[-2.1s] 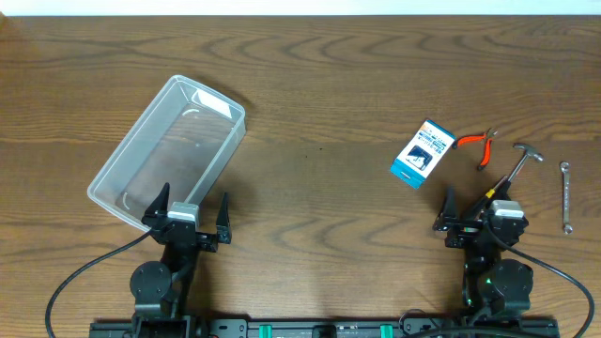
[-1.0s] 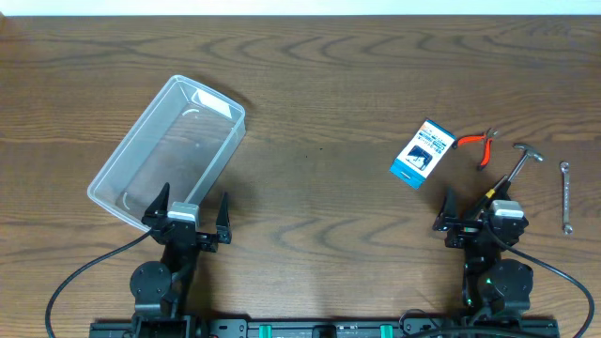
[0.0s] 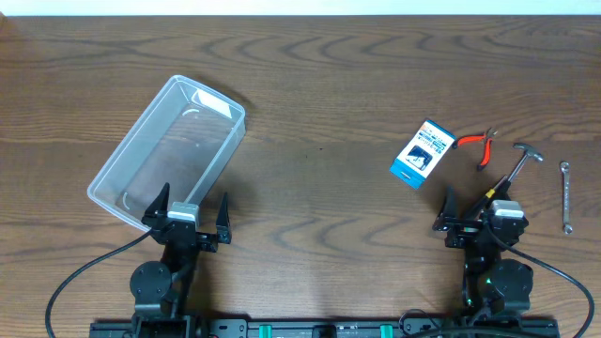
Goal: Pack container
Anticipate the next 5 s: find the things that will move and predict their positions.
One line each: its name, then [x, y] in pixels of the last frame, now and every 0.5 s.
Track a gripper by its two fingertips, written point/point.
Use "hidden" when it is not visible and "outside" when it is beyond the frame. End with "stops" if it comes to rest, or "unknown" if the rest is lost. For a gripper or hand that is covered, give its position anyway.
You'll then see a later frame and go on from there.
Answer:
clear plastic container: [167, 156] [167, 156] [167, 156] [167, 156] [167, 156] [167, 156] [167, 156] [167, 156] [194, 161] [240, 171] [258, 176]
robot's left gripper: [173, 186]/[223, 194] [173, 186]/[223, 194] [173, 186]/[223, 194] [173, 186]/[223, 194] [174, 186]/[224, 194] [174, 189]/[222, 190] [154, 163]/[206, 149] [150, 104]/[196, 89] [190, 135]/[231, 126] [274, 156]/[315, 162] [288, 176]/[329, 191]
robot's right gripper: [449, 188]/[501, 193] [449, 188]/[501, 193] [449, 188]/[501, 193] [448, 188]/[501, 193] [414, 198]/[457, 195] [412, 173]/[458, 171] [414, 142]/[461, 137] [418, 160]/[465, 154] [419, 159]/[468, 153] stops

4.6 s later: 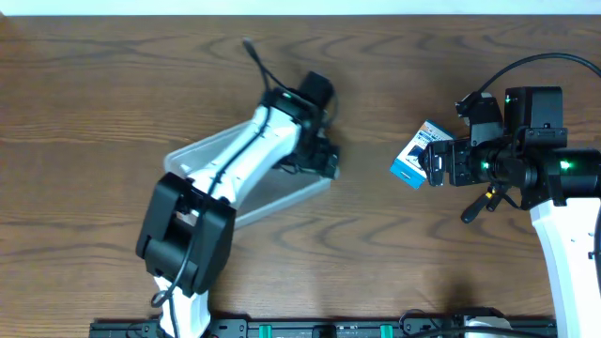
clear plastic container: [249, 173] [260, 177] [270, 181] [270, 181] [302, 175] [312, 174] [312, 174] [312, 172] [310, 164] [309, 156] [311, 149]
robot's left gripper: [288, 163]/[329, 172] [268, 164]/[311, 177] [102, 171]/[153, 148] [137, 232]/[181, 208] [186, 173]/[224, 152] [169, 176]/[208, 154] [135, 157]/[181, 137] stops
robot's right gripper: [420, 159]/[469, 153] [422, 159]/[470, 153] [422, 160]/[471, 154] [422, 160]/[471, 153] [422, 160]/[471, 154] [402, 178]/[411, 173] [340, 203]/[340, 203] [295, 226]/[295, 226] [290, 221]/[290, 220] [297, 199]/[297, 199] [319, 192]/[319, 192]

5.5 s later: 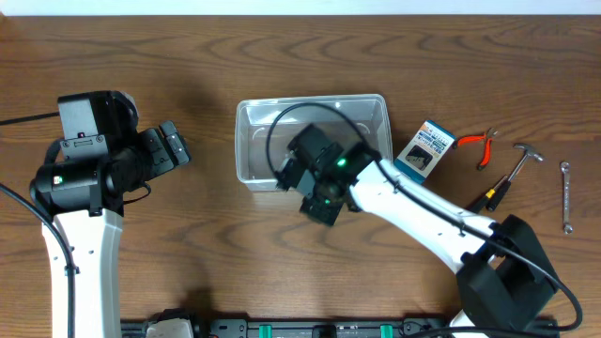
blue and white box: [423, 153] [423, 153] [423, 153] [423, 153] [423, 153] [423, 153] [423, 153] [423, 154] [424, 155] [433, 148] [371, 124]
robot's right gripper: [313, 209]/[314, 206] [373, 118]/[427, 106] [440, 103]/[487, 129] [422, 121]/[460, 148] [423, 125]/[460, 150] [412, 135]/[448, 158] [402, 141]/[439, 161] [408, 146]/[440, 162] [411, 147]/[438, 161] [421, 139]/[451, 151] [343, 119]/[371, 93]

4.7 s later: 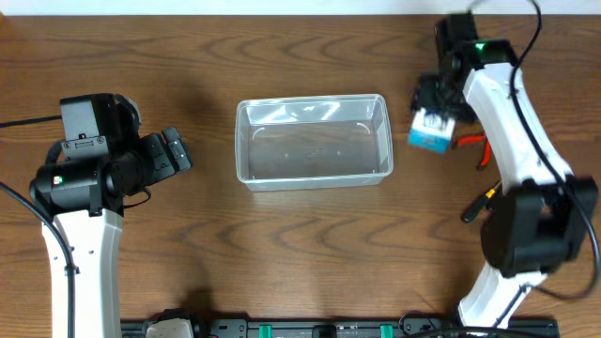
blue and white box: [435, 115] [328, 130] [319, 152] stops
robot's right gripper: [418, 103]/[452, 110] [320, 142]/[334, 107] [315, 165]/[321, 134] [310, 137]/[334, 102] [443, 71]/[493, 89] [458, 107]/[494, 135] [447, 126]/[479, 154] [449, 126]/[477, 151] [457, 134]/[471, 148] [462, 139]/[466, 143] [460, 143]/[463, 145]

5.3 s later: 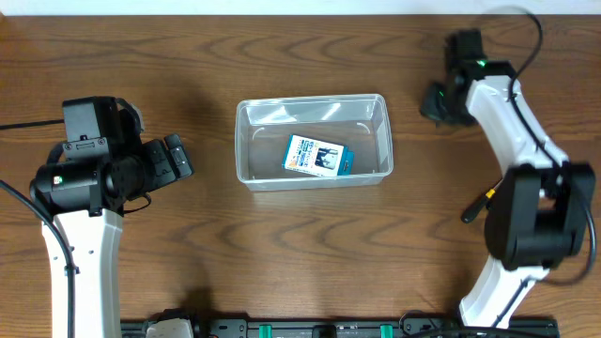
red-handled pliers: hidden hidden [292, 129] [286, 140] stops
robot's right gripper: [433, 107]/[437, 108] [320, 111]/[322, 108] [305, 144]/[307, 141] [309, 146]/[322, 127] [479, 73]/[538, 95] [511, 128]/[548, 163] [512, 151]/[545, 184] [510, 144]/[543, 172] [504, 152]/[538, 177] [503, 157]/[534, 178] [509, 163]/[525, 174]

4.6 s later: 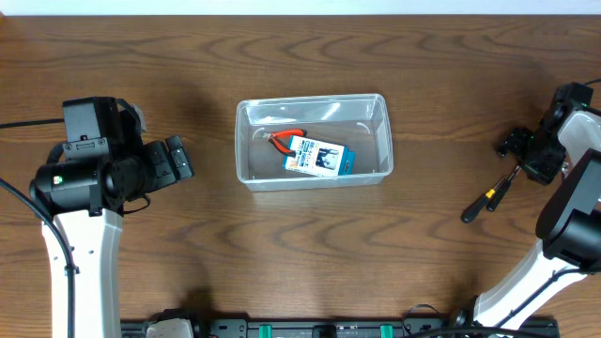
small hammer with black grip: [512, 177] [512, 177] [511, 176] [510, 176] [488, 113] [419, 132] [350, 152] [336, 157] stops
robot's right gripper: [504, 158]/[533, 177] [510, 164]/[524, 174] [515, 168]/[519, 170] [515, 170]/[517, 171] [483, 92]/[485, 92] [334, 103]/[335, 101] [322, 142]/[322, 140] [317, 162]/[328, 133] [400, 95]/[447, 83] [467, 141]/[503, 175] [448, 174]/[479, 206]

